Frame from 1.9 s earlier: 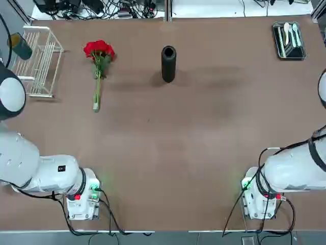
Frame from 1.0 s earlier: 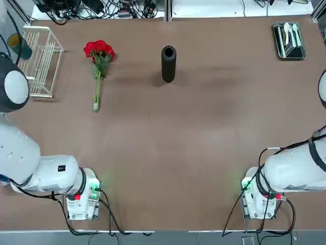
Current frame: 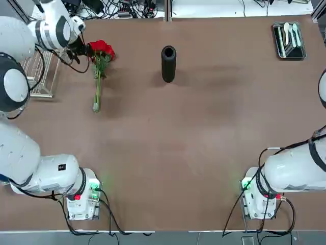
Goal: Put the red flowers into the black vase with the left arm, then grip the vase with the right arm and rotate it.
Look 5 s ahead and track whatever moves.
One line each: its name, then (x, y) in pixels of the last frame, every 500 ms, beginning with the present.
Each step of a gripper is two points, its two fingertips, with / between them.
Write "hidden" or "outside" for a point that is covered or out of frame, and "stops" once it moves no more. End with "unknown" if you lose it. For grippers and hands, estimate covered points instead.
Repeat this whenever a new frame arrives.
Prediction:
red flower bouquet: (99, 69) (99, 69) (99, 69) (97, 68) (95, 58) (93, 41) (92, 16) (105, 6) hidden hidden hidden
left gripper: (79, 63)/(93, 59) (87, 77)/(101, 73) (91, 82)/(103, 78) (95, 80)/(99, 78) (93, 69)/(97, 68) (92, 52)/(97, 50) (93, 23)/(97, 21) (105, 8)/(109, 6) (123, 8)/(127, 5) (141, 9)/(145, 7) (154, 13)/(158, 11)

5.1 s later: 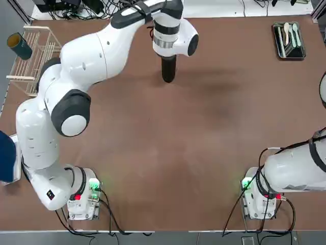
red flower bouquet: hidden hidden hidden (164, 14) (163, 18) (163, 21) (163, 24) (163, 29) (163, 32) (163, 34) (163, 36)
left gripper: (156, 14)/(160, 12) (160, 18)/(164, 16) (163, 21)/(167, 19) (164, 25)/(169, 23) (164, 28)/(168, 26) (164, 32)/(168, 30) (164, 36)/(168, 33) (164, 41)/(168, 39) (164, 44)/(168, 42) (164, 48)/(168, 46) (164, 49)/(168, 47)

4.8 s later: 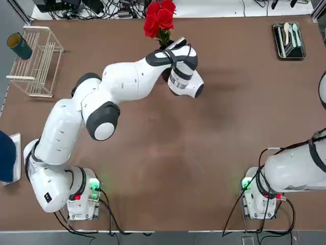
red flower bouquet: (162, 35) (163, 38) (164, 41) (164, 44) (165, 44) (164, 43) (164, 42) (165, 42) (165, 43) stops
left gripper: (164, 48)/(168, 46) (164, 50)/(168, 48) (165, 52)/(169, 50) (165, 54)/(169, 52) (165, 54)/(170, 52) (162, 54)/(171, 49) (159, 54)/(172, 46) (159, 54)/(173, 46) stops

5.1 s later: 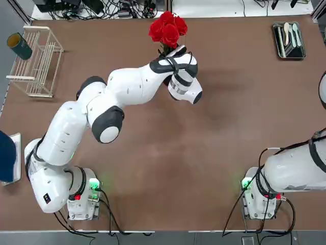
left gripper: (159, 52)/(175, 45) (160, 52)/(177, 45) (162, 51)/(179, 44) (165, 52)/(181, 47) (167, 55)/(183, 48) (169, 58)/(184, 50) (170, 61)/(185, 52) (171, 70)/(185, 57) (172, 64)/(187, 52) (159, 47)/(173, 36) outside
right gripper: (273, 10)/(292, 8) (273, 10)/(292, 8) (273, 10)/(292, 8) (273, 10)/(292, 8) (273, 10)/(292, 8) (273, 10)/(292, 9) (273, 10)/(292, 9) (272, 12)/(291, 10) (268, 13)/(286, 12) (247, 22)/(262, 22) (221, 30)/(235, 30)

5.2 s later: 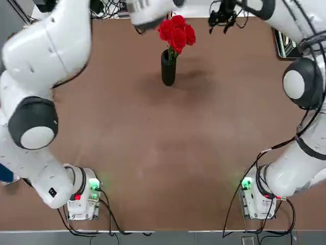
red flower bouquet: (174, 45) (174, 45) (173, 45) (169, 46) (166, 48) (164, 49) stops
left gripper: outside outside outside (48, 10)/(65, 8) (47, 10)/(64, 8) (51, 10)/(68, 8) (61, 11)/(77, 9) (68, 11)/(85, 9) (73, 11)/(89, 9) (76, 11)/(93, 9) (77, 11)/(94, 8)
right gripper: (210, 33)/(225, 33) (201, 39)/(214, 39) (190, 43)/(203, 45) (182, 47)/(195, 50) (177, 50)/(189, 54) (174, 54)/(187, 57) (174, 55)/(186, 59) (174, 55)/(186, 59) (174, 55)/(186, 60) stops

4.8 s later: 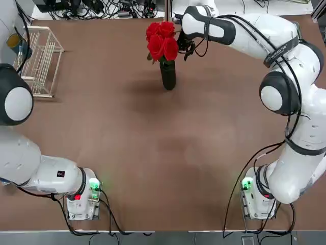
red flower bouquet: (164, 51) (164, 51) (164, 51) (165, 50) (166, 50) (169, 48) (174, 47) (182, 48) (183, 51) (182, 55) (181, 57)
black vase: (168, 71) (168, 72) (169, 72) (170, 72) (171, 72) (168, 71) (173, 68) (182, 65) (180, 62) stops
left gripper: (76, 11)/(93, 9) (77, 10)/(94, 8) (77, 10)/(94, 8) (77, 10)/(94, 7) (76, 9)/(93, 7) (58, 9)/(75, 7) (49, 9)/(66, 7) (47, 9)/(64, 7) (47, 9)/(63, 7) (49, 9)/(66, 7) (49, 9)/(66, 7)
right gripper: (173, 57)/(185, 61) (172, 58)/(184, 62) (171, 58)/(183, 63) (169, 58)/(181, 63) (168, 58)/(179, 64) (168, 56)/(179, 62) (171, 51)/(183, 57) (176, 46)/(188, 52) (174, 45)/(187, 49) stops

